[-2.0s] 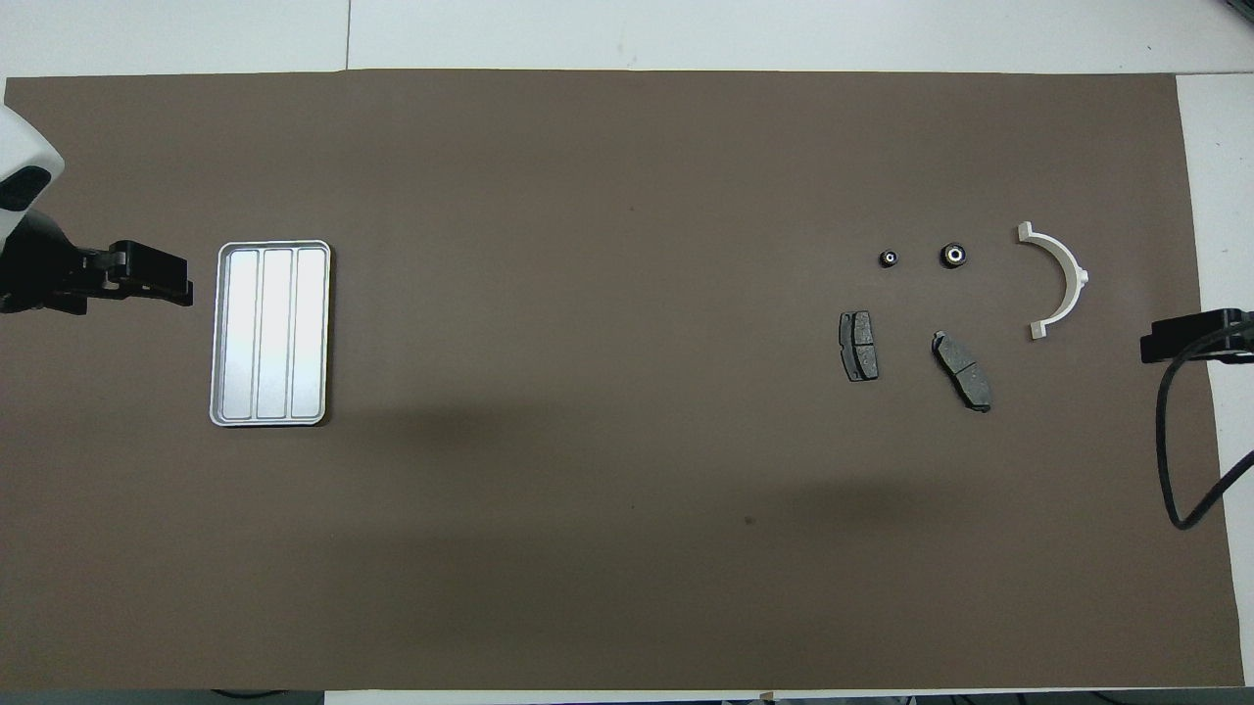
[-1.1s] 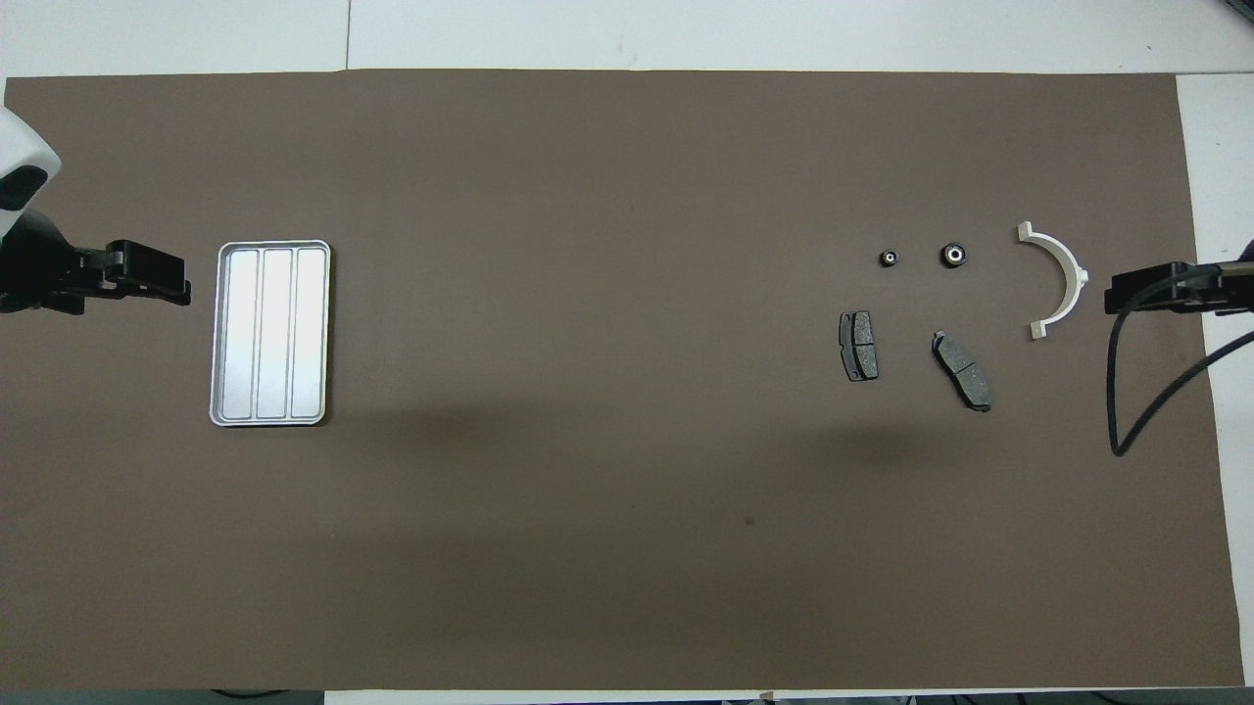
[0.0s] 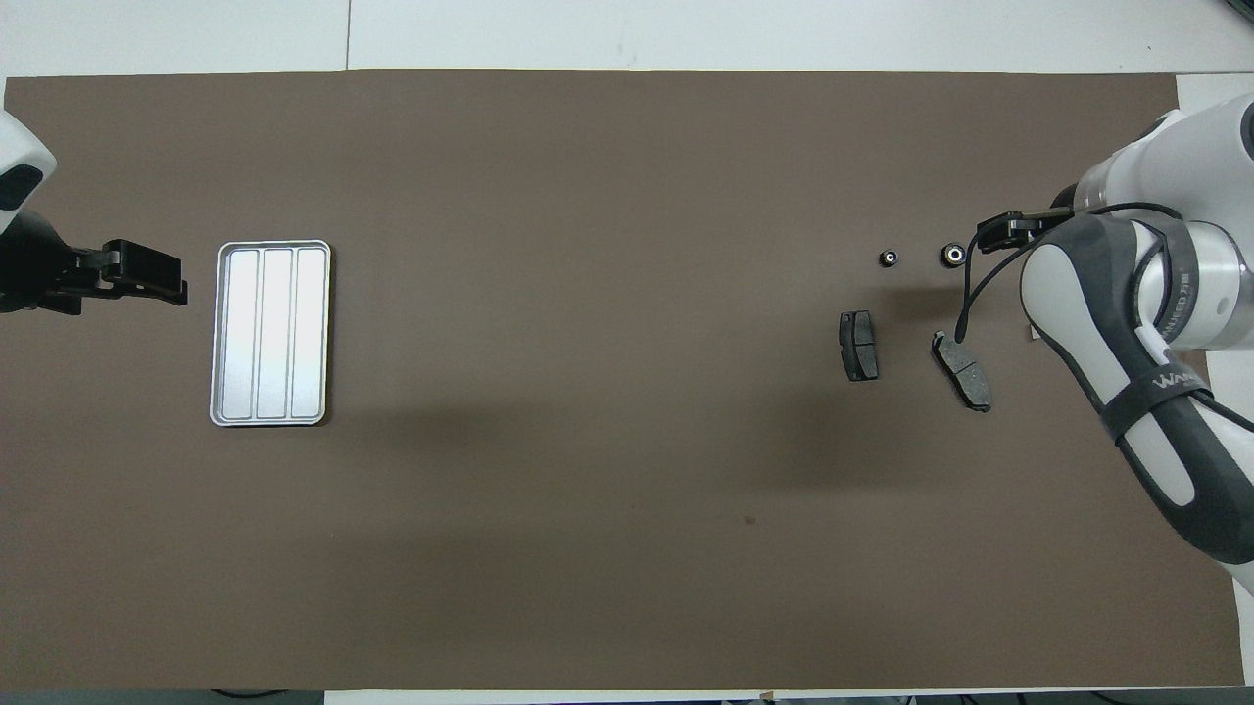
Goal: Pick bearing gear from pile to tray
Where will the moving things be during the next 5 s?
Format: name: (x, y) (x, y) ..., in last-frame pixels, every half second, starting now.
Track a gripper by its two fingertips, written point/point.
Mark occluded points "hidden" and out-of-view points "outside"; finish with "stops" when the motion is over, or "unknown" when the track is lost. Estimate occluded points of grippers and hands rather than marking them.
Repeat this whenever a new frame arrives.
robot's right gripper: (1064, 241)/(987, 243) (1033, 234)/(961, 236) (1004, 229)/(934, 233) (1000, 245)/(932, 250) (997, 258)/(930, 263) (1000, 259)/(932, 263) (999, 257)/(932, 261) (993, 255)/(932, 259) (971, 258)/(947, 260) (983, 237)/(957, 238) (922, 229)/(892, 228)

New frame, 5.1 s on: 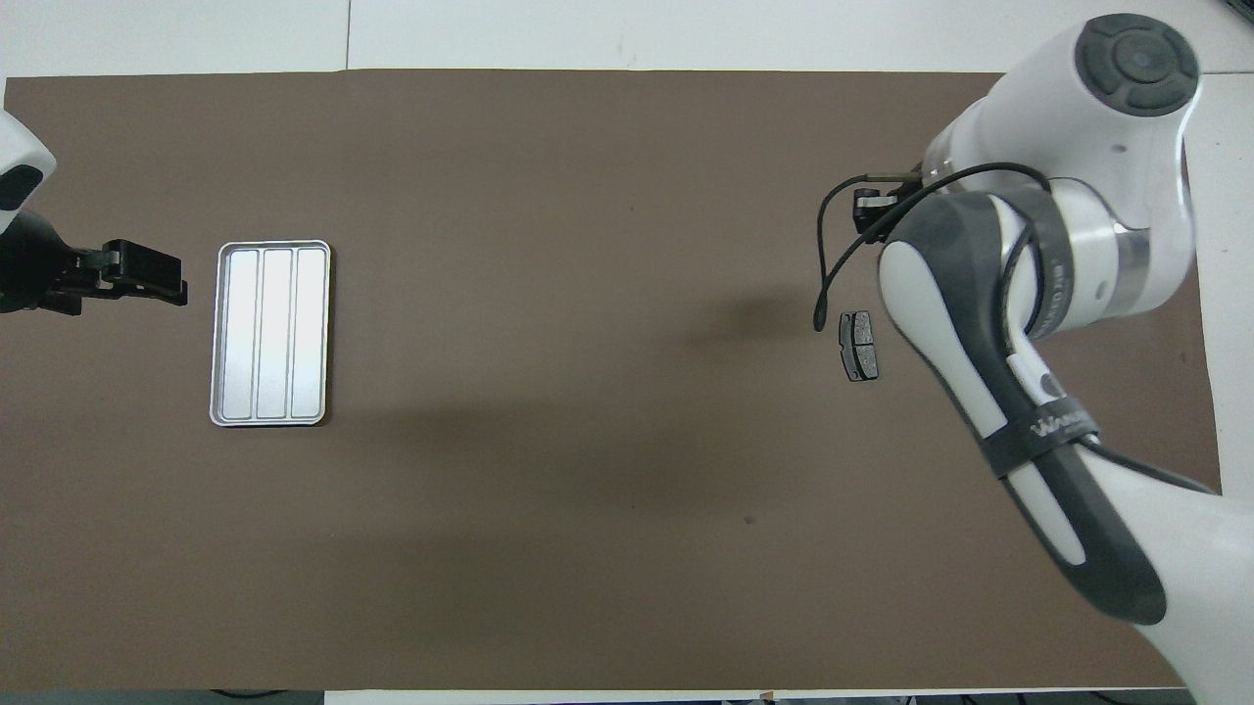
robot's left gripper: (174, 292)/(72, 302) (174, 292)/(72, 302) (174, 292)/(72, 302) (174, 292)/(72, 302) (174, 292)/(72, 302) (174, 292)/(72, 302) (174, 292)/(73, 302) (176, 292)/(74, 302) (207, 316)/(107, 322) (332, 311)/(239, 330) (516, 299)/(437, 323)
robot's right gripper: (899, 237)/(870, 235) (709, 327)/(680, 318) (665, 369)/(639, 360) (658, 377)/(633, 368) (645, 382)/(621, 373) (645, 382)/(622, 374) (646, 382)/(621, 373) (690, 357)/(636, 336) (911, 262)/(844, 261) (955, 243)/(890, 252) (941, 238)/(878, 248)

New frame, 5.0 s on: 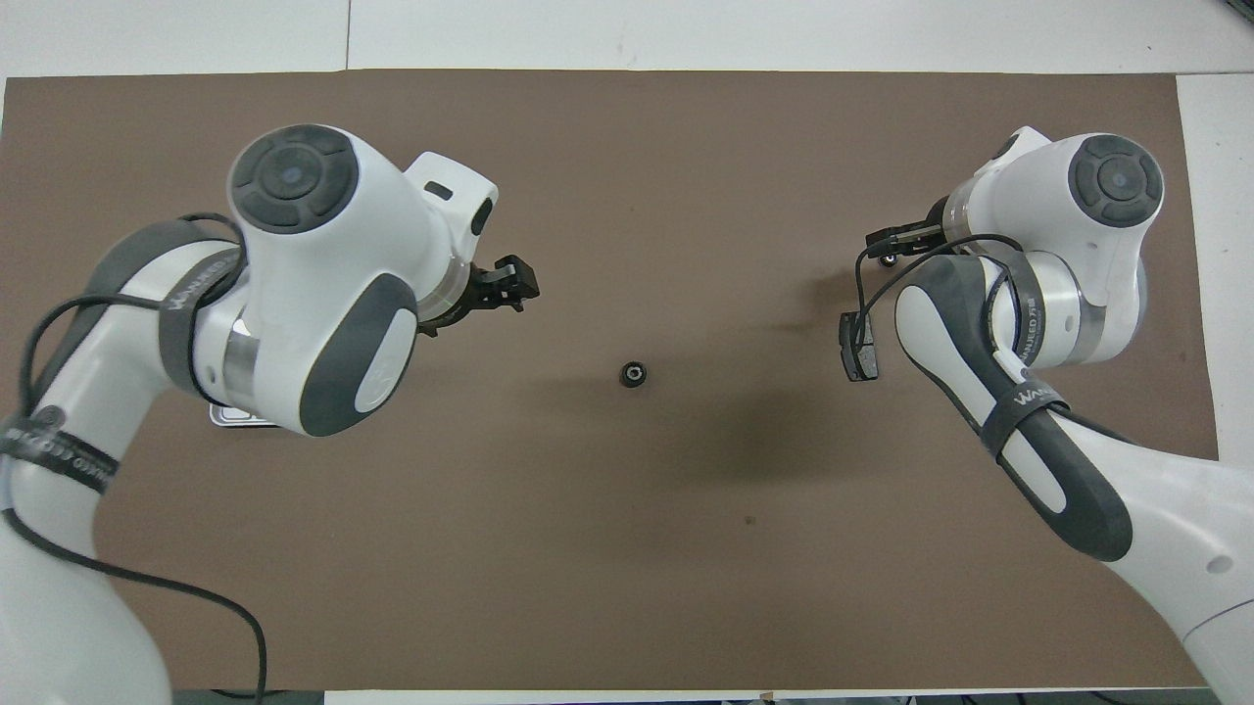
larger black bearing gear: (635, 374) (635, 374) (635, 374) hidden hidden hidden hidden hidden hidden hidden (404, 319)
robot's left gripper: (513, 299)/(434, 323) (636, 302)/(570, 330) (651, 327)/(589, 356) (659, 349)/(599, 379) (658, 348)/(602, 377) (661, 355)/(607, 383) (663, 358)/(609, 386) (661, 357)/(608, 385) (645, 366)/(623, 377) (607, 351)/(585, 363) (442, 312)/(416, 321)
robot's right gripper: (941, 238)/(878, 248) (922, 252)/(868, 260) (920, 256)/(866, 265) (916, 257)/(867, 265) (901, 259)/(879, 263) (914, 241)/(897, 243) (936, 234)/(919, 237) (936, 234)/(919, 237) (936, 234)/(919, 237) (935, 230)/(917, 233) (848, 262)/(830, 261)

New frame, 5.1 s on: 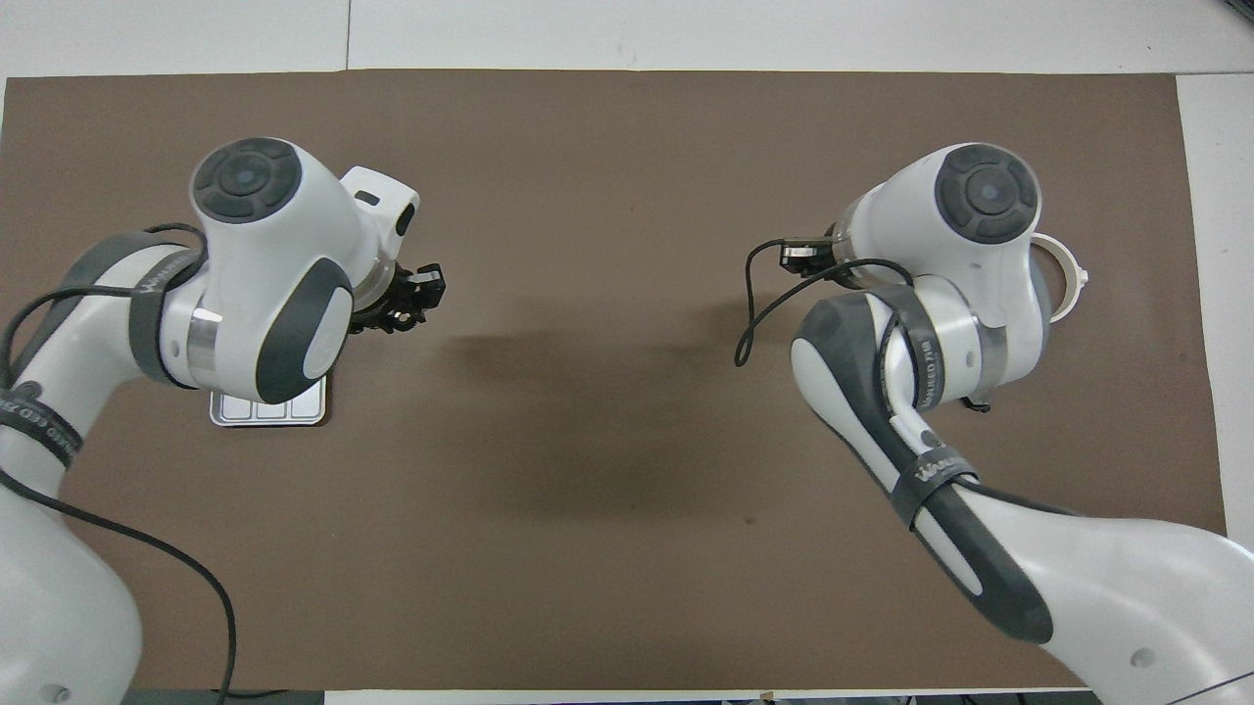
larger black bearing gear: (404, 319) (308, 330) (302, 356) (276, 376) (280, 378) (284, 380) (284, 380) (284, 380) (284, 380) hidden (284, 380)
robot's left gripper: (420, 312)/(393, 321) (317, 323)/(289, 329) (312, 350)/(287, 355) (285, 369)/(259, 375) (289, 370)/(263, 375) (295, 374)/(267, 381) (301, 362)/(251, 372) (329, 311)/(279, 326) (451, 302)/(402, 324) (604, 308)/(556, 335) (653, 338)/(599, 363)
robot's right gripper: (826, 270)/(808, 269) (686, 349)/(669, 344) (636, 381)/(621, 376) (642, 380)/(620, 372) (674, 354)/(609, 328) (875, 215)/(797, 211) (1114, 181)/(1021, 203) (1156, 301)/(1057, 314) (1219, 283)/(1106, 295) (1249, 272)/(1130, 285) (1237, 326)/(1122, 338)

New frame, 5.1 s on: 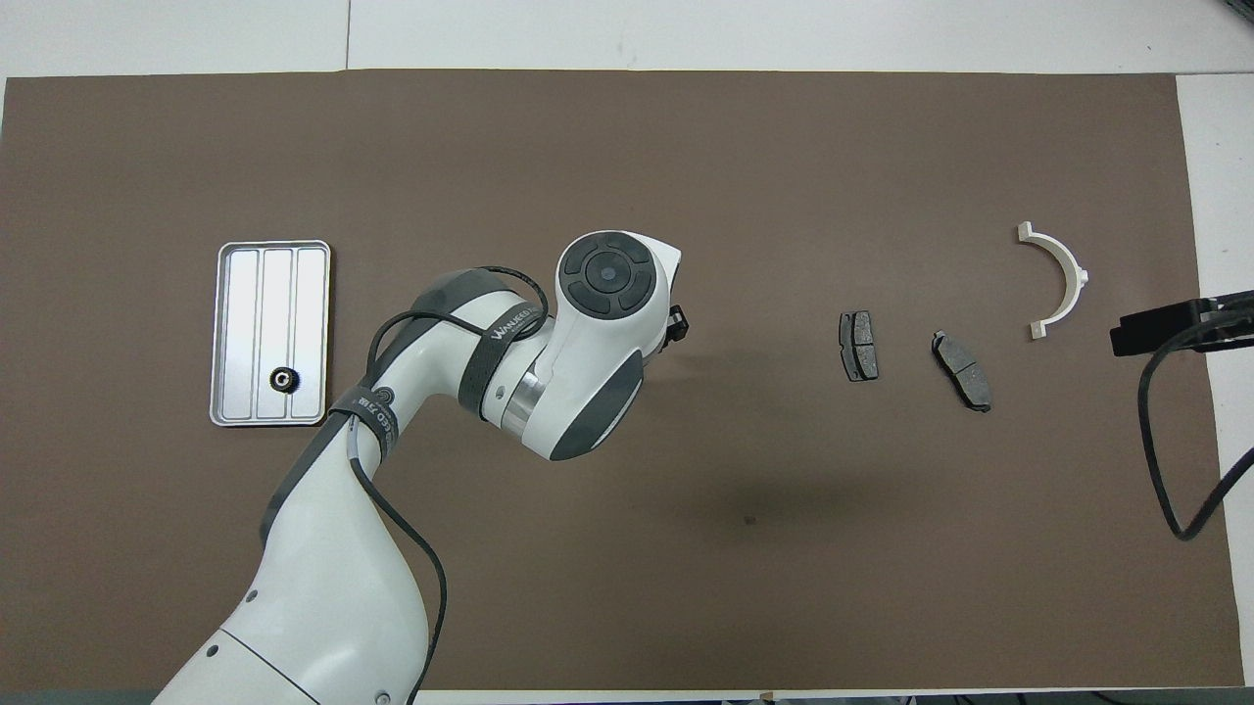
robot's left gripper: (652, 342)/(599, 366) (652, 364)/(606, 384) (653, 359)/(607, 379) (649, 362)/(610, 379) (642, 365)/(616, 376) (613, 354)/(597, 361) (488, 302)/(472, 309) (359, 274)/(342, 278) (293, 268)/(275, 272) (287, 285)/(270, 288) (285, 291)/(264, 295)

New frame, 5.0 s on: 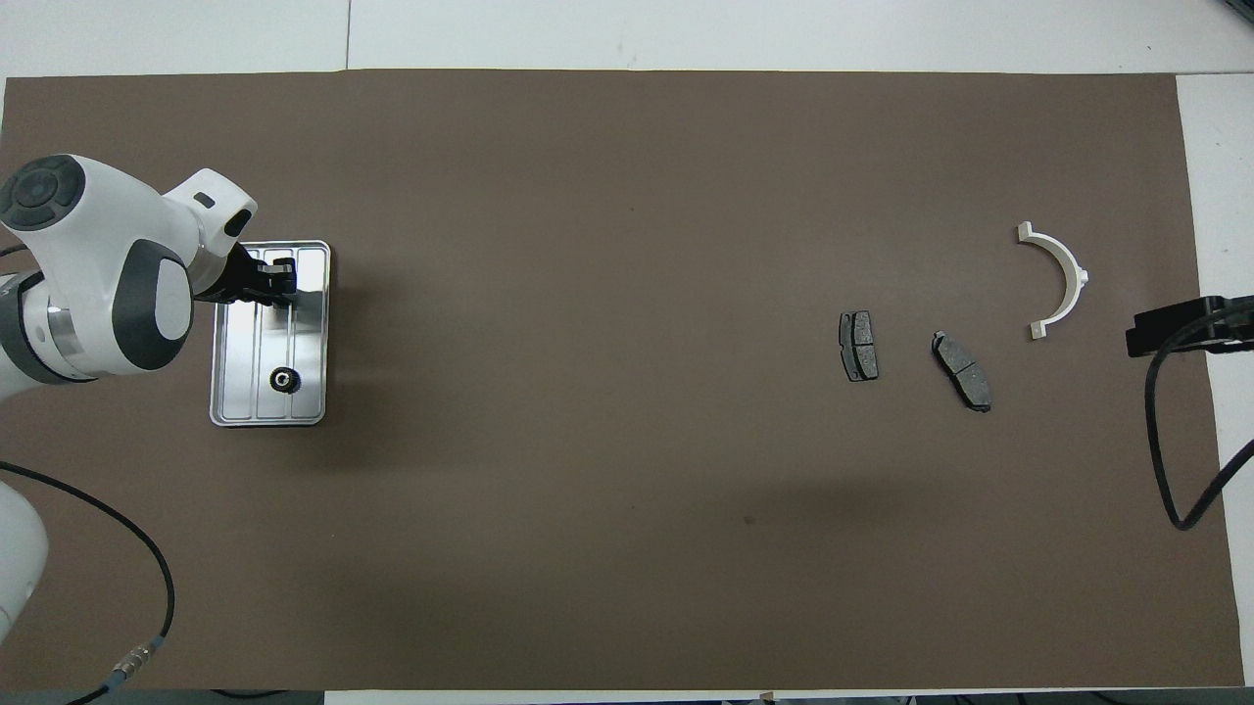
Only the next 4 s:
robot's left gripper: (285, 291)/(265, 295) (285, 274)/(228, 283) (241, 276)/(163, 289) (179, 315)/(87, 331) (163, 339)/(67, 355) (160, 338)/(63, 355) (151, 332)/(54, 349) (151, 330)/(54, 347) (142, 321)/(43, 338)

